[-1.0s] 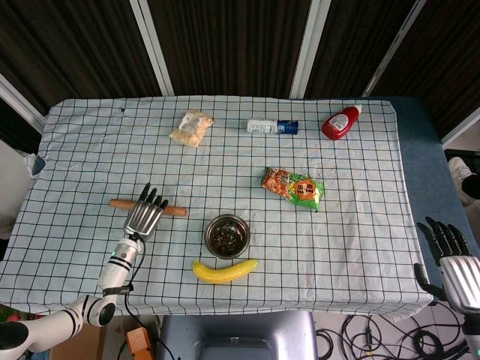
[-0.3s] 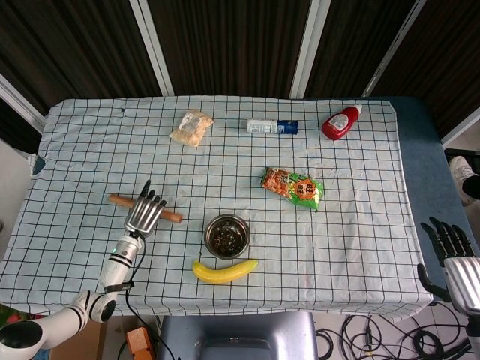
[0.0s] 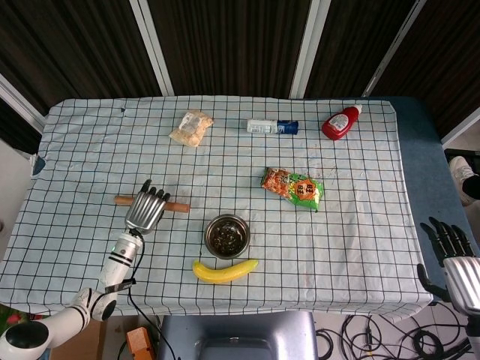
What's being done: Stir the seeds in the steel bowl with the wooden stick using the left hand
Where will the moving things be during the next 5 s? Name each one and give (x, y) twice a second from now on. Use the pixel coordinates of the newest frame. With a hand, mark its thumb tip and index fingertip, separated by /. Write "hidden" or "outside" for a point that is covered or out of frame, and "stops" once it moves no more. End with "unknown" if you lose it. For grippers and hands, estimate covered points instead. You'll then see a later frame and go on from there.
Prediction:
wooden stick: (152, 204) (157, 188) (150, 188) (144, 191) (141, 191) (142, 191) (139, 193) (135, 193) (132, 198) stops
left robot hand: (163, 208)/(169, 195) (161, 191)/(154, 175) (152, 190)/(138, 177) (145, 192)/(138, 180) (139, 191)/(137, 178) (140, 191)/(138, 177) (143, 196)/(138, 175) (141, 195)/(137, 175) (142, 190)/(141, 181) (146, 190)/(138, 187) (141, 190)/(136, 190)

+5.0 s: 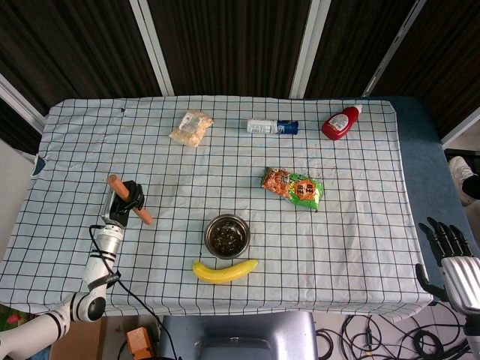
wooden stick: (130, 200) (159, 201) (200, 214) (216, 227) (220, 231) (222, 229) (224, 234) (211, 222) (165, 212) (149, 221) (157, 217)
left robot hand: (141, 190)/(136, 190) (172, 192)/(165, 191) (214, 206)/(208, 205) (230, 220)/(223, 218) (233, 224)/(226, 220) (235, 223)/(229, 219) (238, 227)/(232, 224) (225, 215)/(219, 212) (179, 216)/(175, 204) (166, 226)/(167, 213) (172, 224)/(174, 199)

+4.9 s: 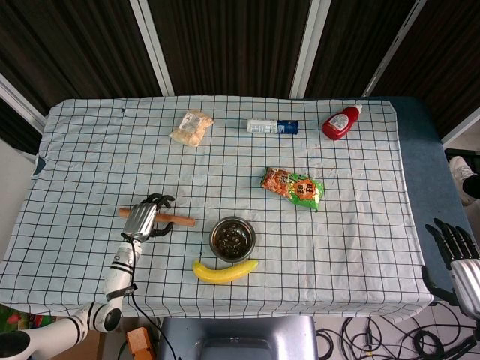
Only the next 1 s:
left robot hand: (173, 223)/(174, 199) (169, 232)/(174, 201) (108, 241)/(114, 203)

